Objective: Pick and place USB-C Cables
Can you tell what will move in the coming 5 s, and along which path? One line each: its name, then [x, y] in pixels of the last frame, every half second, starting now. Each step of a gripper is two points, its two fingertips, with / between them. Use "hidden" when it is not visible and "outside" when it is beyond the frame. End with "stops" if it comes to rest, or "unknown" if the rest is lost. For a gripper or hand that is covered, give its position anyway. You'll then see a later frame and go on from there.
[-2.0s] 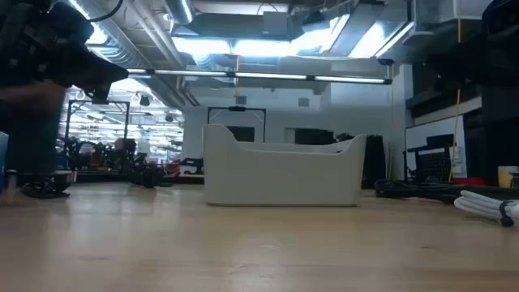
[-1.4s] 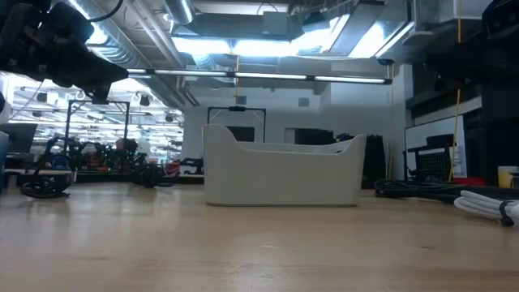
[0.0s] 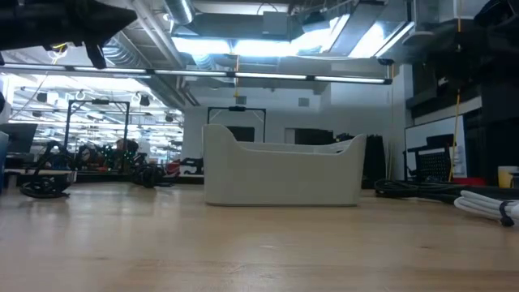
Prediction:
long black cable bundle: [420, 191] [420, 191] [420, 191] [420, 191] [420, 191] [420, 191] [398, 174] [326, 97] [301, 102] hidden hidden
robot's left gripper: [137, 15]/[137, 15] [135, 9]/[135, 9] [143, 6]/[143, 6] [151, 15]/[151, 15] [151, 14]/[151, 14] [151, 14]/[151, 14] [151, 14]/[151, 14] [153, 19]/[153, 19] stops
robot's right gripper: [456, 37]/[430, 55] [457, 19]/[430, 42] outside [384, 71]/[386, 81] [402, 166]/[410, 167] [406, 197]/[414, 195] [386, 179]/[387, 178] [309, 95]/[310, 96] [287, 95]/[285, 97] [289, 74]/[286, 86] [440, 112]/[442, 129]

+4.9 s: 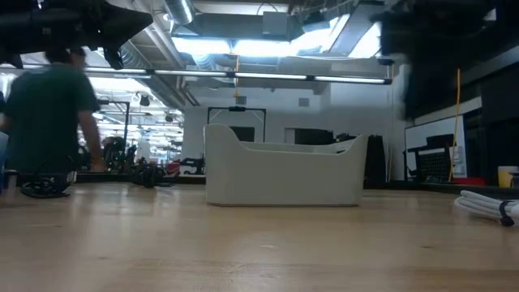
white cable bundle: hidden hidden hidden hidden [313, 61] [293, 96] [286, 148] [290, 166] stops
white cable bundle with black strap: [498, 208] [498, 208] [498, 208] [498, 208] [498, 208] [498, 208] [498, 208] [498, 208] [497, 209] [496, 209] [479, 207]
robot's right gripper: [406, 102]/[407, 121] outside outside [475, 160]/[474, 159] [329, 56]/[329, 55] [271, 99]/[271, 100] [274, 98]/[272, 103] [411, 92]/[387, 106] [504, 193]/[456, 184] outside/[473, 169] outside/[472, 220]

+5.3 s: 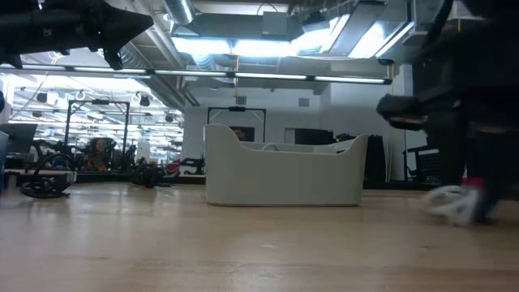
white cable bundle with black strap: [456, 204] [397, 149] [312, 85] hidden hidden hidden hidden hidden hidden hidden hidden
robot's left gripper: [154, 22]/[154, 22] [154, 22]/[154, 22] [154, 22]/[154, 22] [154, 22]/[154, 22] [154, 22]/[154, 22] [158, 36]/[158, 36] [167, 103]/[167, 103] [108, 139]/[108, 139] [118, 138]/[118, 138] [120, 141]/[122, 137] [82, 150]/[87, 146]
robot's right gripper: [466, 226]/[443, 217] [390, 158]/[386, 154] [301, 82]/[299, 80] [286, 98]/[281, 97] [317, 102]/[319, 88] [374, 95]/[379, 83] [376, 97]/[381, 85] stops

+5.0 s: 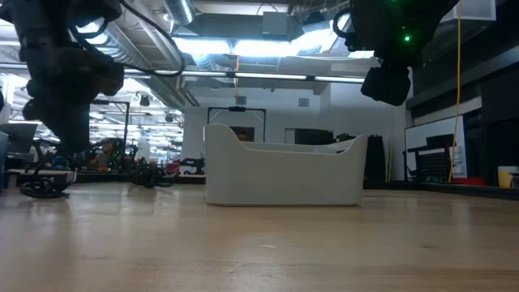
loosely coiled black cable: [48, 182] [49, 182] [69, 182] [75, 182] [73, 182] [69, 182] [107, 162] [177, 115] [243, 102] [262, 110] [265, 116]
robot's left gripper: [82, 150]/[87, 146] [67, 171]/[73, 169] [121, 166]/[126, 163] [125, 160]/[130, 155] [101, 165]/[107, 161] [84, 169]/[90, 165] [122, 175]/[122, 175] [187, 115]/[187, 115] [244, 99]/[244, 99] [258, 115]/[258, 115] [262, 113]/[260, 115]

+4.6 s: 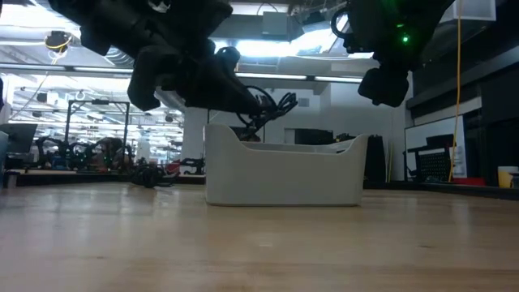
loosely coiled black cable: [264, 112] [265, 117] [266, 123] [265, 145] [263, 149] stops
black cable bundle: [149, 176] [149, 176] [149, 176] [149, 176] [149, 176] [149, 176] [149, 176] [149, 176] [149, 178] [187, 132] [225, 87]
robot's left gripper: [261, 112]/[261, 112] [262, 113]/[260, 115] [263, 112]/[259, 116] [259, 114]/[259, 117] [224, 97]/[230, 98] [168, 137]/[175, 136] [160, 157]/[167, 158] [151, 157]/[159, 159] [146, 177]/[153, 179] [188, 167]/[188, 167] [243, 85]/[243, 85]
robot's right gripper: [377, 103]/[383, 92] [378, 105]/[384, 94] [378, 105]/[384, 94] [378, 105]/[384, 94] [380, 106]/[385, 96] [379, 107]/[384, 96] [378, 107]/[384, 97] [378, 108]/[384, 97] [377, 108]/[384, 97] [377, 108]/[384, 97] [396, 110]/[401, 99]

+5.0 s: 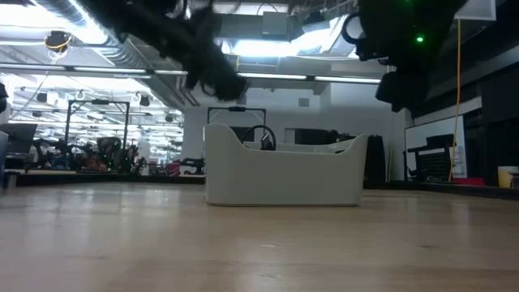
black cable bundle: [225, 87] [238, 96] [251, 105] [261, 112] hidden hidden hidden hidden hidden hidden hidden
robot's left gripper: [243, 85]/[243, 85] [276, 52]/[276, 52] [301, 97]/[301, 97] [302, 98]/[302, 96] [295, 100]/[296, 98] [253, 68]/[251, 64] [244, 80]/[242, 74] [211, 61]/[209, 56] [186, 65]/[184, 60] [176, 66]/[174, 61] [161, 59]/[159, 53]
robot's right gripper: [396, 110]/[401, 99] [449, 139]/[455, 125] [448, 143]/[455, 130] [449, 143]/[455, 130] [449, 143]/[455, 130] [461, 147]/[463, 133] [414, 131]/[418, 118] [402, 89]/[410, 85] [404, 5]/[404, 15] outside/[427, 15] outside/[428, 12]

